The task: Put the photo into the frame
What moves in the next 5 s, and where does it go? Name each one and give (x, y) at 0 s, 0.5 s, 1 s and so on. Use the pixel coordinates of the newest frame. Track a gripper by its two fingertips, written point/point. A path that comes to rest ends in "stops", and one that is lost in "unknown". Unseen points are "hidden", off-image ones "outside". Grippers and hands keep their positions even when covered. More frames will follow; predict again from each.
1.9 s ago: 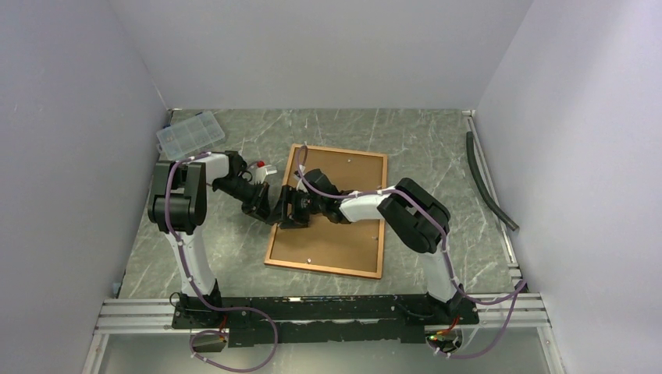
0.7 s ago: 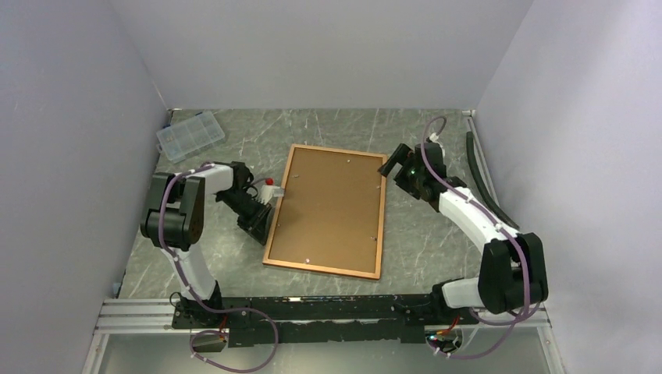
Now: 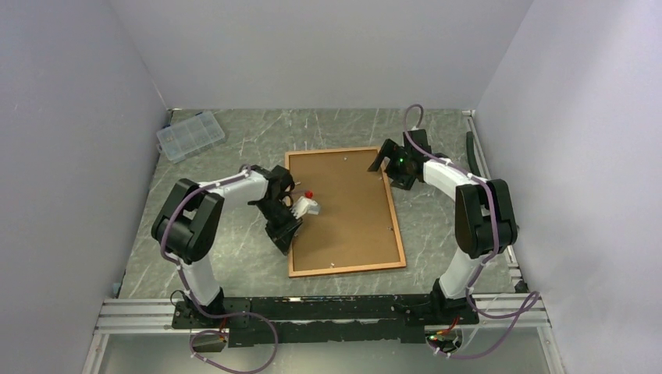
robot's left gripper: (286, 251)/(287, 252) (269, 194)/(275, 194) (280, 197)/(284, 195) (283, 198)/(286, 196) stops
robot's right gripper: (369, 170)/(391, 183) (335, 161)/(355, 173) (293, 178)/(308, 187) (286, 174)/(299, 182) (286, 173)/(298, 181) (282, 174)/(293, 182) (285, 169)/(298, 178) (285, 180)/(297, 188) stops

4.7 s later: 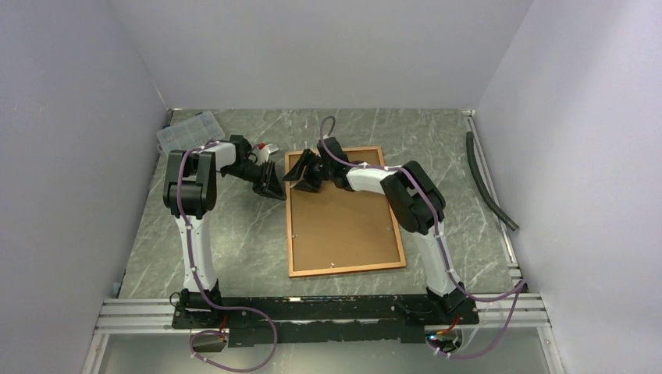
robot's left gripper: (285, 199)/(286, 198) (285, 198)/(286, 198) (278, 205)/(280, 204) (282, 226)/(284, 227) (294, 242)/(296, 244) (293, 228)/(300, 232) (261, 163)/(269, 164) (268, 178)/(274, 177) (263, 221)/(268, 222) (259, 209)/(264, 210) (267, 205)/(270, 204)
robot's right gripper: (285, 179)/(295, 187) (283, 178)/(293, 186) (313, 150)/(332, 164) (378, 154)/(397, 171) (346, 147)/(366, 160) (348, 140)/(370, 153) (371, 208)/(395, 222) (377, 224)/(399, 240) (386, 196)/(408, 212) (382, 169)/(404, 185) (287, 190)/(309, 200)

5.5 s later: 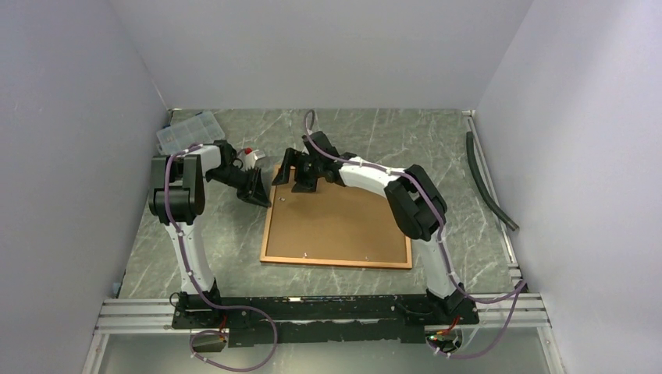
robot's left gripper: (270, 206)/(271, 205) (270, 206)/(271, 205) (269, 205)/(270, 205) (269, 205)/(270, 205) (269, 205)/(270, 205) (269, 205)/(270, 205) (269, 205)/(270, 205) (269, 205)/(270, 205) (269, 205)/(270, 205) (260, 205)/(262, 205) (246, 191)/(253, 190)
robot's right gripper: (273, 184)/(291, 191) (272, 187)/(288, 193) (267, 192)/(283, 197) (265, 194)/(281, 198) (262, 196)/(278, 201) (261, 197)/(277, 203) (260, 197)/(276, 204) (260, 197)/(275, 203) (260, 194)/(274, 202) (260, 191)/(274, 198) (296, 225)/(312, 215)

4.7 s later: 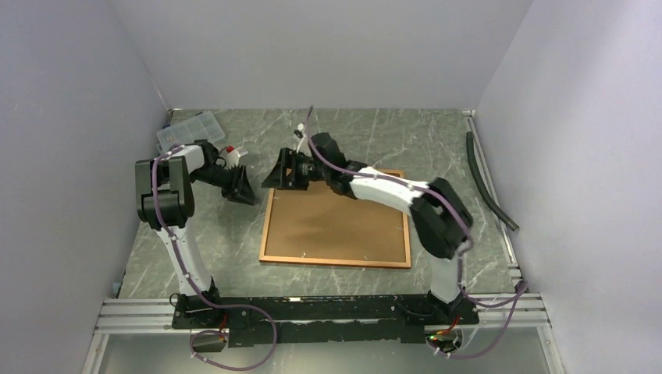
wooden picture frame with sunset photo: (337, 216) (337, 216) (337, 216) (337, 216) (333, 213) (324, 210) (318, 209) (315, 209) (312, 207) (310, 202) (316, 195)
robot's left gripper: (254, 203)/(258, 201) (243, 191)/(251, 191) (234, 203)/(248, 208) (231, 213)/(245, 228) (232, 214)/(243, 239) (236, 218)/(241, 246) (244, 204)/(244, 227) (247, 209)/(247, 213) (244, 201)/(243, 206) (242, 196)/(242, 201) (240, 172)/(243, 204)
robot's right gripper: (262, 186)/(277, 188) (313, 256)/(327, 243) (320, 265)/(330, 250) (319, 264)/(327, 251) (317, 260)/(321, 254) (292, 244)/(294, 240) (279, 230)/(281, 226) (275, 233)/(285, 219) (295, 238)/(305, 211) (306, 220)/(312, 205) (306, 209)/(309, 201)

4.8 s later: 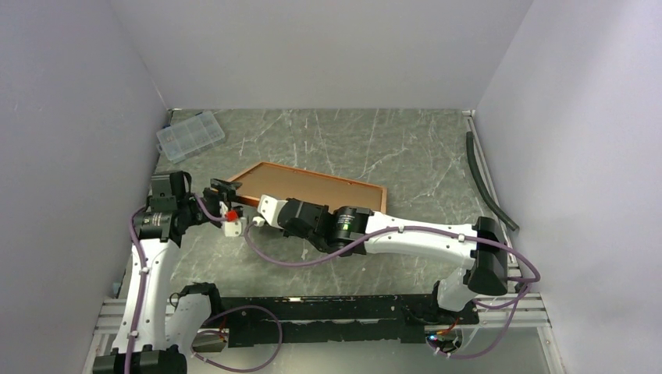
wooden picture frame with sunset photo: (310, 200) (328, 183) (346, 166) (340, 175) (329, 189) (326, 197) stops
robot's left gripper: (242, 184)/(243, 206) (227, 150)/(241, 182) (217, 151)/(236, 171) (218, 167)/(237, 179) (219, 183)/(239, 192) (219, 188)/(239, 196) (219, 186)/(240, 192) (220, 196)/(242, 195) (213, 190)/(237, 190) (212, 183)/(237, 183) (211, 184)/(236, 184)
robot's right gripper: (307, 215)/(309, 206) (305, 161)/(310, 155) (350, 128)/(356, 126) (373, 165)/(378, 168) (367, 183)/(372, 186) (361, 197)/(373, 203) (375, 188)/(398, 197) (421, 175)/(449, 186) (434, 183)/(462, 195) (431, 179)/(459, 188) (429, 180)/(457, 188)

